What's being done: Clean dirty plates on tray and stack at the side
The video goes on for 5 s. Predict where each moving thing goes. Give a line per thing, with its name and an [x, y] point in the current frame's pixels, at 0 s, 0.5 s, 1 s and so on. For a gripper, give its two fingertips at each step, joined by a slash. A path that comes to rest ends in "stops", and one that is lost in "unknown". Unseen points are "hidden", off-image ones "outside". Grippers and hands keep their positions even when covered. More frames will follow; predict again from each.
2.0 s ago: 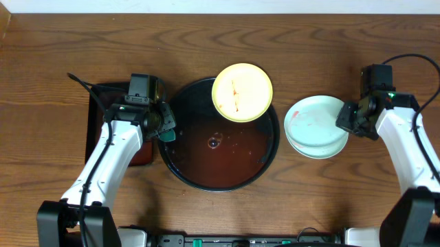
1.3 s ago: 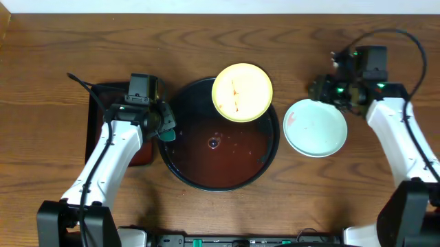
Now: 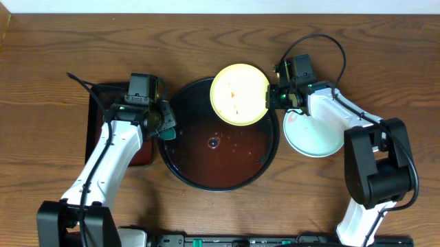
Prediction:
yellow plate: [240, 95] [232, 116] [226, 132] [225, 134] stops
green and yellow sponge: [166, 126] [166, 126] [166, 126] [166, 128] [167, 129] [179, 129] [197, 132] [210, 127] [215, 133] [217, 137] [221, 132]
robot's left gripper: [162, 121]/[164, 120] [162, 121]/[164, 120] [162, 121]/[164, 120] [162, 122]/[164, 121] [162, 123]/[164, 123] [175, 123]/[177, 123] [197, 130]/[199, 129] [210, 119]/[212, 118] [213, 121]/[215, 121] [228, 139]/[230, 138] [205, 130]/[207, 129]
robot's right gripper: [269, 98]/[269, 98] [263, 114]/[263, 114] [247, 132]/[257, 133] [250, 125]/[252, 124] [252, 127]/[252, 127] stops

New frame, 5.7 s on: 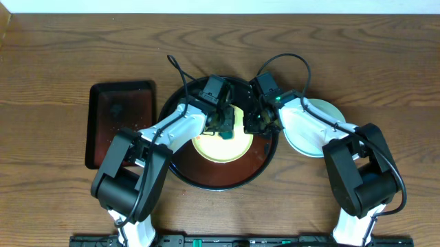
yellow plate: [222, 133] [222, 133] [222, 133] [222, 133] [223, 133] [223, 133] [221, 133] [230, 115] [243, 116] [252, 106] [248, 124]
green and yellow sponge: [225, 125] [211, 116] [197, 106] [186, 107] [175, 110] stops
robot's left gripper: [223, 122]/[225, 122] [205, 136]/[207, 136] [205, 106]/[207, 106] [175, 104]/[177, 104] stops
robot's right gripper: [250, 128]/[250, 128] [250, 129]/[250, 129] [251, 129]/[251, 129] [251, 134]/[251, 134] [272, 115]/[272, 115] [246, 126]/[256, 126] [249, 129]/[249, 129] [262, 109]/[262, 109] [267, 109]/[267, 109] [272, 105]/[272, 105] [274, 117]/[274, 117]

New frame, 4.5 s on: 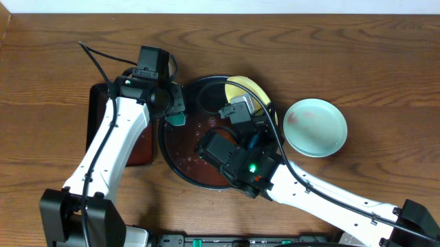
yellow plate: [252, 106] [248, 124] [268, 120] [290, 122] [310, 126] [315, 127] stops
green and yellow sponge: [175, 110] [175, 110] [166, 114] [150, 117] [133, 121] [128, 123] stops
robot's left gripper: [173, 105]/[175, 104] [173, 105]/[175, 104] [168, 106]/[170, 106] [128, 114]/[130, 113] [128, 118]/[130, 117] [112, 123]/[135, 118] [116, 105]/[142, 100] stops
robot's right gripper: [272, 105]/[272, 105] [274, 117]/[274, 117] [294, 118]/[294, 118] [348, 128]/[348, 128] [334, 134]/[357, 144] [328, 124]/[355, 136] [338, 114]/[373, 127] [349, 120]/[387, 132] [349, 122]/[388, 135] [355, 131]/[396, 143] [358, 137]/[401, 148]

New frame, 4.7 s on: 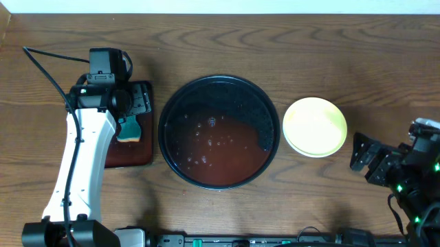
robot's left gripper: [115, 105]/[142, 100] [115, 105]/[142, 100] [115, 105]/[142, 100] [115, 105]/[142, 100] [115, 105]/[142, 100] [115, 105]/[142, 100] [115, 105]/[142, 100] [115, 105]/[142, 100] [115, 105]/[142, 100] [109, 90]/[138, 84] [109, 120]/[139, 116]
robot's right gripper: [357, 134]/[399, 145] [357, 140]/[401, 150] [352, 167]/[396, 175] [351, 137]/[393, 142] [335, 132]/[373, 131] [324, 140]/[359, 141] stops

